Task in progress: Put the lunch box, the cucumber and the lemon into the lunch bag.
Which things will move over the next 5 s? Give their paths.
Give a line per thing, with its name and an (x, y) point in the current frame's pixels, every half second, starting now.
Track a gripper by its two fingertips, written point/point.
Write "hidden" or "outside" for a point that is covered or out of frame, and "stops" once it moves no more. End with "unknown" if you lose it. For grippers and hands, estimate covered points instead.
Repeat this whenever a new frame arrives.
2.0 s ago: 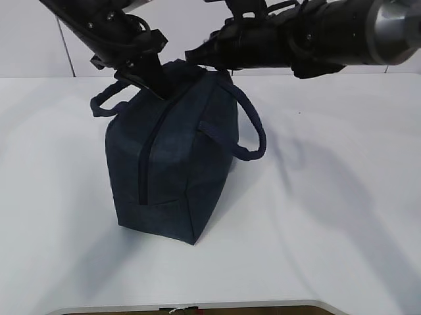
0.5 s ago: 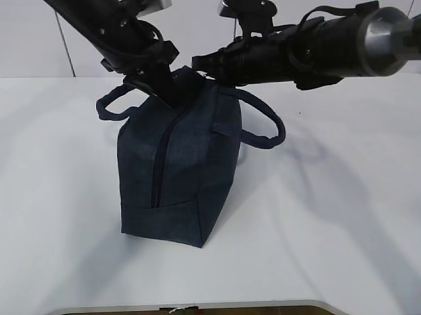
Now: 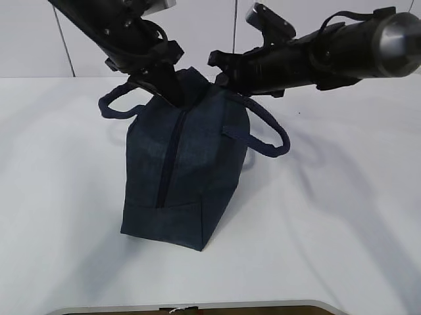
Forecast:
dark blue lunch bag: (186, 157) (186, 160) (187, 162) (185, 159) (184, 159) (186, 163) (185, 164) (184, 163) (182, 162) (179, 160) (177, 160)
robot's left gripper: (181, 101)/(181, 101) (179, 103)/(179, 103) (180, 102)/(180, 102) (179, 103)/(180, 103) (181, 103)/(182, 103) (189, 106)/(189, 106) (189, 107)/(189, 107) (188, 103)/(188, 103) (188, 102)/(189, 102) (187, 86)/(199, 86) (195, 95)/(196, 95)
robot's right gripper: (220, 85)/(220, 85) (216, 91)/(216, 91) (220, 97)/(220, 98) (222, 75)/(222, 75) (225, 67)/(225, 67) (224, 92)/(224, 92) (222, 77)/(222, 77) (224, 96)/(225, 96) (225, 78)/(225, 78) (221, 78)/(222, 78) (221, 78)/(221, 78)

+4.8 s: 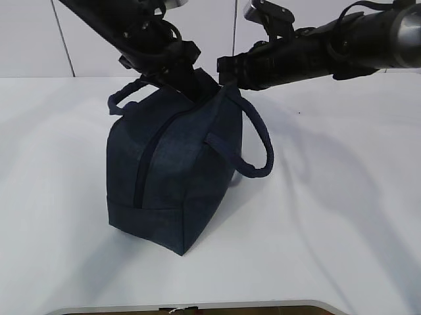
robot's left gripper: (191, 94)/(200, 95) (194, 97)/(195, 97) (190, 100)/(190, 100) (189, 102)/(190, 102) (181, 103)/(193, 104) (162, 71)/(176, 71) (119, 33)/(136, 33) (35, 22)/(53, 23) outside outside outside
robot's right gripper: (221, 78)/(221, 78) (223, 79)/(223, 79) (224, 98)/(224, 98) (223, 79)/(228, 80) (219, 54)/(236, 53) (219, 6)/outside outside (206, 2)/outside (222, 8)/outside (233, 48)/(246, 33) (233, 73)/(246, 58)

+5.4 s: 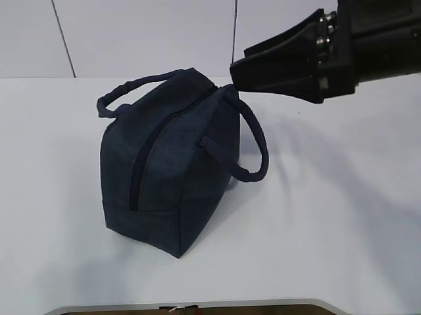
robot's right gripper: (234, 72)/(246, 57) (236, 78)/(249, 63) (240, 74)/(254, 59) (243, 69)/(258, 54) (244, 67)/(259, 54) (248, 64)/(264, 49) (249, 57)/(265, 40) (263, 56)/(283, 38) (284, 43)/(306, 25) (287, 67)/(309, 45) (301, 97)/(323, 76)

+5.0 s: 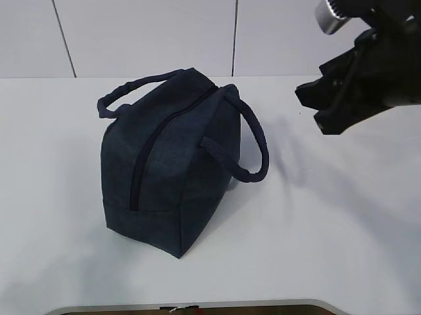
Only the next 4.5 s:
robot's right gripper: (301, 97)/(323, 76) (363, 120)/(386, 95) outside outside stops

